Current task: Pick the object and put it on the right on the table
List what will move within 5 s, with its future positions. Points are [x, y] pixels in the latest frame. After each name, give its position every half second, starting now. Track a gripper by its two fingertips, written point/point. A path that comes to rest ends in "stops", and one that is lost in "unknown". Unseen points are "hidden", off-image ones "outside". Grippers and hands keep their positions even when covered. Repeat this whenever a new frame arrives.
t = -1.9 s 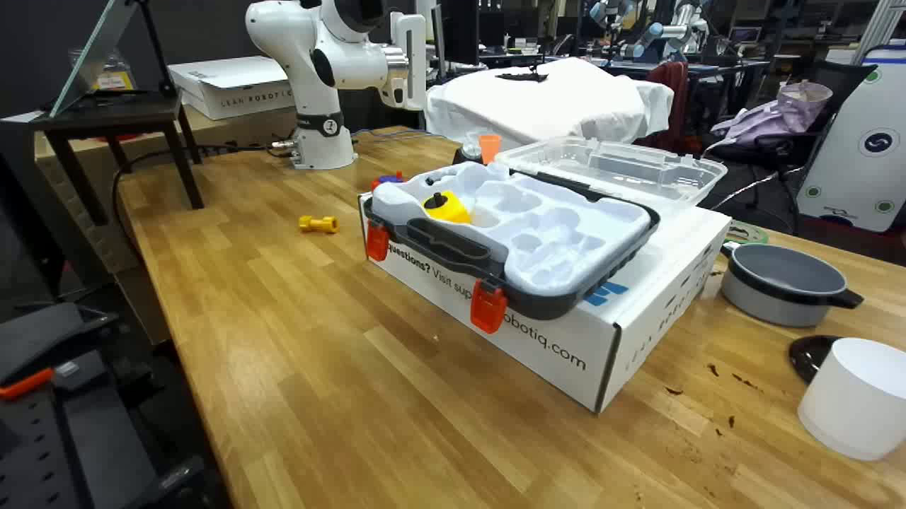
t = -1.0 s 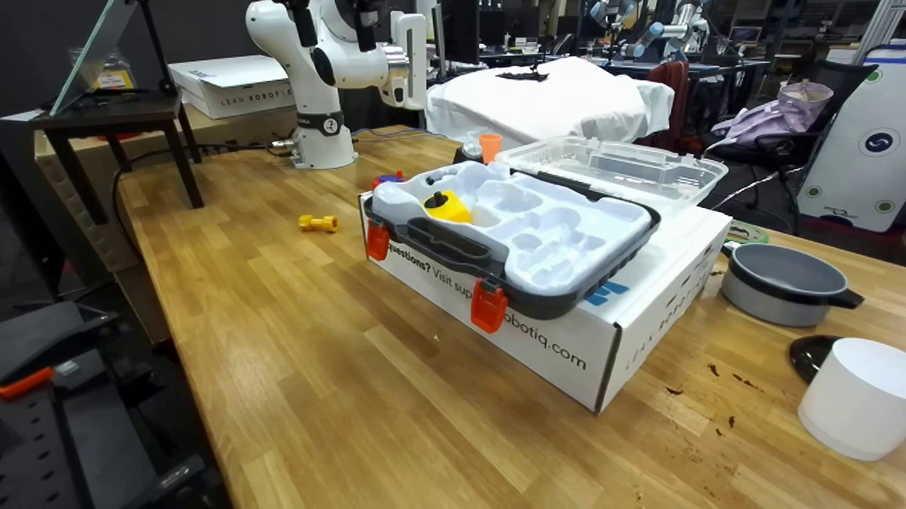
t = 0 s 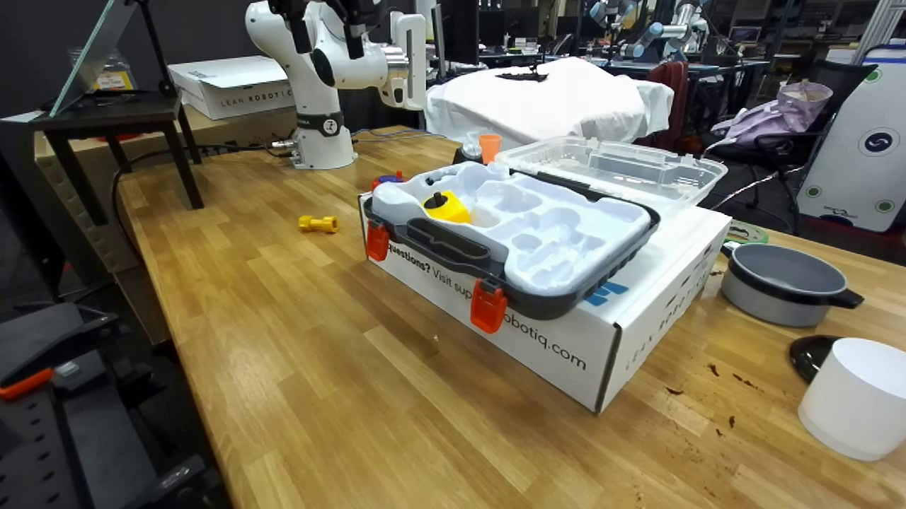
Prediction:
gripper: [357, 56]/[308, 52] [335, 77]/[292, 69] [342, 115]/[304, 114] [343, 112]/[306, 111] [346, 130]/[314, 128] [319, 151]/[299, 143] [312, 151]/[294, 140] [312, 155]/[297, 143] [309, 177]/[315, 164] [308, 178]/[319, 165] [311, 188]/[325, 176]

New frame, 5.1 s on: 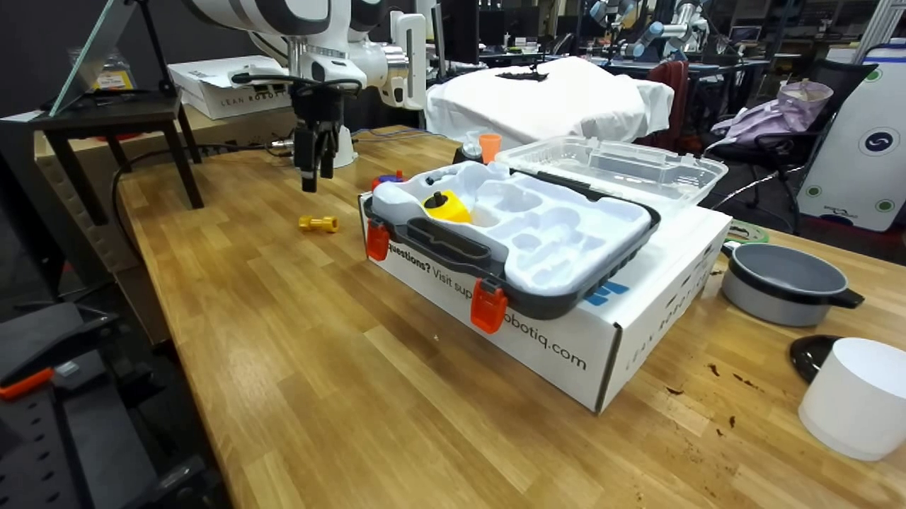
yellow toy bolt: [319, 223] [319, 223] [319, 223] [319, 223] [319, 223] [319, 223] [319, 223] [322, 223] [325, 204] [310, 166] [281, 138]
gripper: [312, 191]/[326, 178] [315, 207]/[329, 192] [315, 213]/[329, 199] [315, 221]/[329, 207] [313, 227]/[328, 213] [310, 232]/[326, 218] [310, 235]/[325, 222] [319, 231]/[325, 225] [330, 213]/[332, 210] [315, 165]/[314, 162] [271, 133]/[269, 129]

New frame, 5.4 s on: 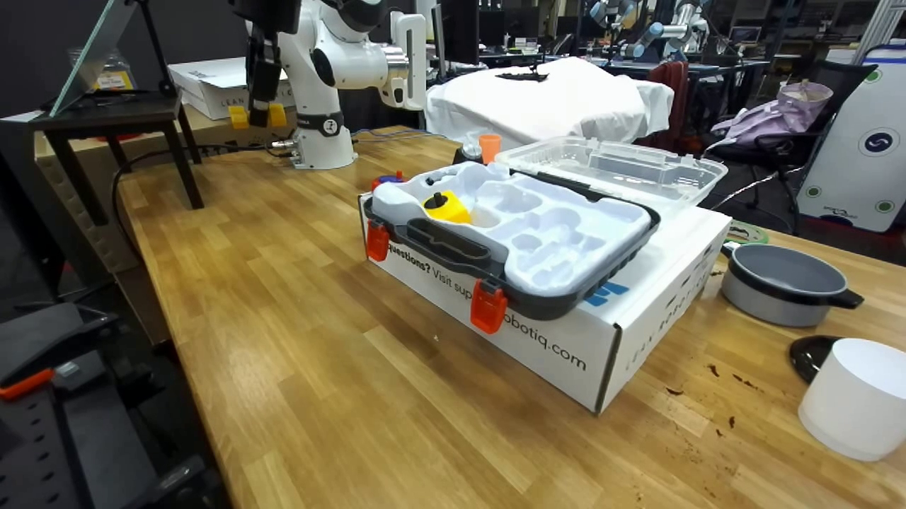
yellow toy bolt: [258, 116] [283, 117] [308, 118] [321, 118] [310, 115] [325, 113] [390, 110] [431, 111] [435, 113] [464, 115] [540, 120]
gripper: [261, 125]/[259, 122] [264, 126]/[263, 123] [318, 136]/[316, 133] [318, 130]/[319, 126] [306, 126]/[311, 122] [308, 127]/[313, 122] [395, 117]/[402, 112] [429, 127]/[439, 121] [427, 127]/[437, 121] [438, 128]/[448, 123] [540, 137]/[554, 131]

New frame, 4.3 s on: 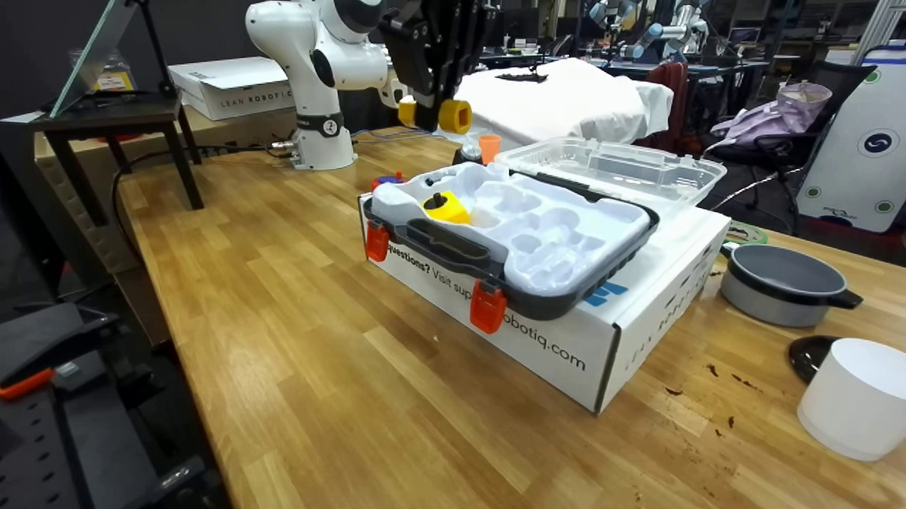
yellow toy bolt: [435, 115] [522, 116] [570, 131] [638, 167] [723, 217] [808, 266] [806, 322] [761, 380] [733, 402] [709, 415] [699, 431]
gripper: [428, 128]/[438, 122] [508, 131]/[520, 125] [571, 153]/[588, 148] [572, 152]/[588, 147] [620, 181]/[639, 177] [766, 258]/[793, 259] [797, 354]/[830, 362] [739, 391]/[767, 401] [697, 418]/[722, 428] [662, 417]/[684, 426] [682, 429]/[706, 439]

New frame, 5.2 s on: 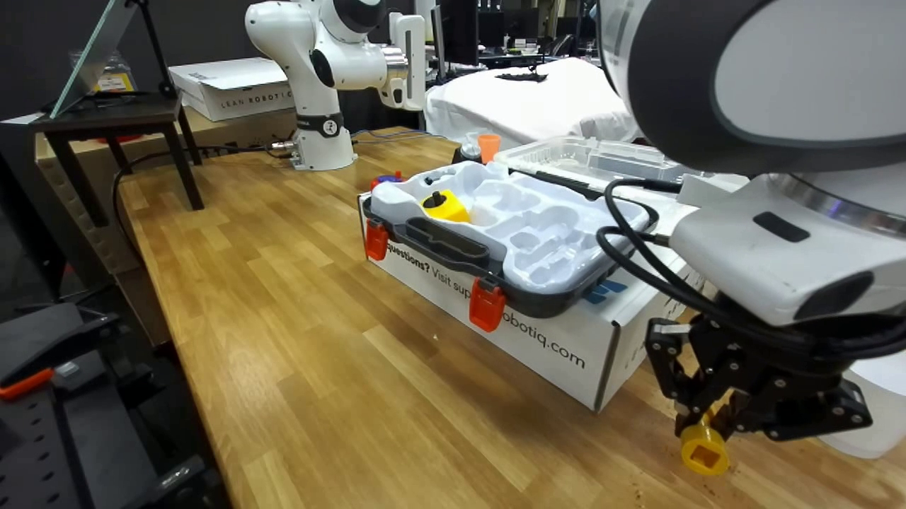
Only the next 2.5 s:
yellow toy bolt: [704, 440] [697, 450] [685, 458] [678, 454] stops
gripper: [682, 438]/[705, 448] [676, 449]/[698, 458] [668, 444]/[694, 456] [665, 444]/[697, 458] [708, 366]/[820, 403] [701, 240]/[865, 264]

